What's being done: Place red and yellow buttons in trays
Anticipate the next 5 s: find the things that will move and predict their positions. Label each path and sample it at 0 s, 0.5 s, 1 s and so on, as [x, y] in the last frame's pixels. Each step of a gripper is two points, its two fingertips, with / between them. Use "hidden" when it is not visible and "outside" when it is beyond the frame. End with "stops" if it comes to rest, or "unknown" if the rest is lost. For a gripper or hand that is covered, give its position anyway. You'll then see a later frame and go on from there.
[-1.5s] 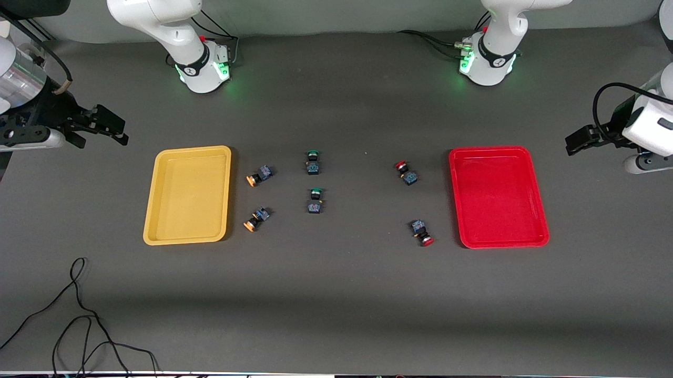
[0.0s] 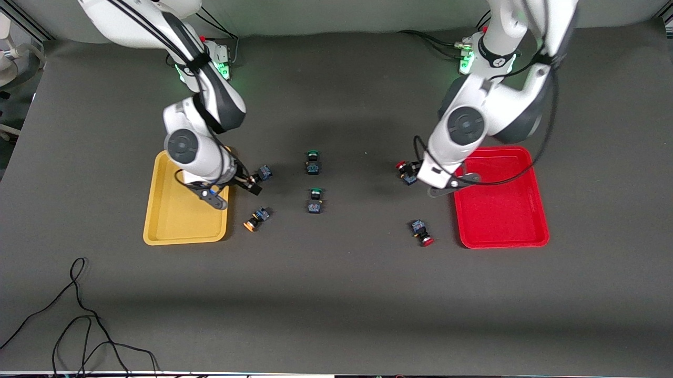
yellow push button: [259, 175] [259, 175] [259, 176] [215, 174] [201, 174] [193, 170] hidden hidden hidden [190, 167] [190, 167]
yellow push button: [257, 219] [257, 219] [257, 219] [257, 219] [257, 219] [257, 219] [257, 219] [250, 218] [223, 213] [186, 209] [180, 207]
red push button: [406, 173] [406, 173] [406, 173] [478, 131] [524, 138] [515, 167] [504, 175] [498, 180] [498, 180] hidden hidden
robot's left gripper: [415, 174]/[443, 164] [397, 180]/[419, 170] [403, 180]/[413, 175] [459, 149]/[472, 142] [535, 145]/[549, 141] [503, 177]/[515, 174] [492, 184]/[512, 178] [529, 150]/[566, 141] [504, 141]/[543, 132] [434, 206]/[466, 193] [410, 232]/[436, 221]
robot's right gripper: [236, 174]/[257, 189] [251, 166]/[270, 182] [256, 172]/[265, 180] [215, 169]/[225, 178] [192, 170]/[205, 179] [200, 184]/[221, 199] [244, 202]/[263, 219] [255, 213]/[264, 222] [212, 206]/[219, 212] [187, 202]/[203, 213] [160, 190]/[186, 200]

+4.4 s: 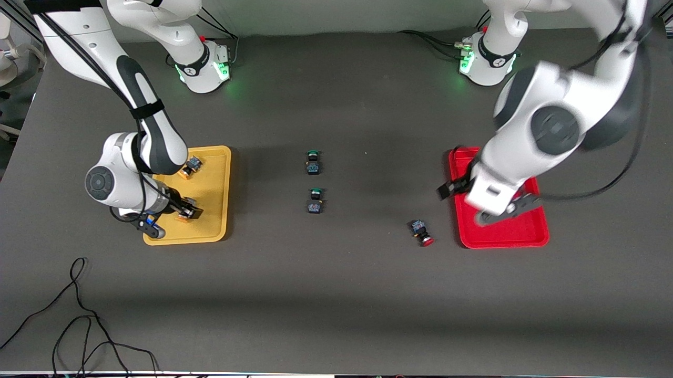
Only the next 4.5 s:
red push button: [422, 233] [422, 233] [422, 233] [422, 233] [440, 218] [489, 175] [503, 169] [492, 191] [490, 201] [489, 210]
robot's left gripper: [448, 194]/[482, 182] [410, 229]/[437, 218] [416, 238]/[440, 227] [416, 239]/[433, 231] [430, 232]/[442, 226] [478, 184]/[494, 178] [504, 158]/[519, 154] [484, 197]/[496, 193] [485, 216]/[506, 209] [510, 185]/[544, 176]
robot's right gripper: [186, 204]/[199, 212] [172, 196]/[197, 209] [97, 147]/[130, 148] [84, 150]/[120, 149] [90, 154]/[127, 153] [91, 155]/[128, 153] [97, 155]/[135, 152] [94, 158]/[132, 156] stops

